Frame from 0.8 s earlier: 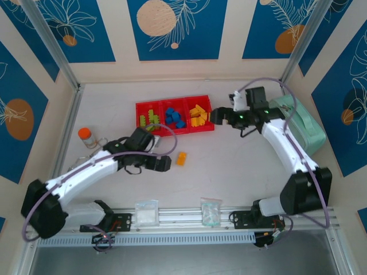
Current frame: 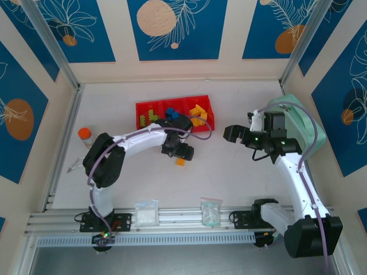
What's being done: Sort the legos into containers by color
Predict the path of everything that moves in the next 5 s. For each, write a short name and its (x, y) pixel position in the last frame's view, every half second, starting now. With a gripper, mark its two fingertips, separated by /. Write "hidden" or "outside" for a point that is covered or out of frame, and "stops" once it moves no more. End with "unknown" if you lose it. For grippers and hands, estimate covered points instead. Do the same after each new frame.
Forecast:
yellow lego brick: (182, 159) (181, 158) (180, 158) (182, 154) (198, 124) hidden (203, 114) (201, 111) stops
robot's left gripper: (173, 154)/(188, 158) (177, 158)/(188, 161) (178, 159)/(184, 160) (180, 157)/(185, 159) (191, 117)/(196, 118) (201, 94)/(207, 94) (195, 94)/(200, 93) (193, 98)/(199, 96) (191, 101)/(205, 97) (175, 97)/(194, 96) (122, 123)/(143, 122)
robot's right gripper: (225, 133)/(241, 137) (227, 141)/(242, 145) (228, 145)/(242, 149) (229, 146)/(244, 151) (231, 146)/(246, 151) (231, 145)/(247, 151) (231, 146)/(246, 151) (231, 146)/(246, 151) (231, 146)/(247, 151) (234, 145)/(250, 152) (239, 138)/(257, 143)

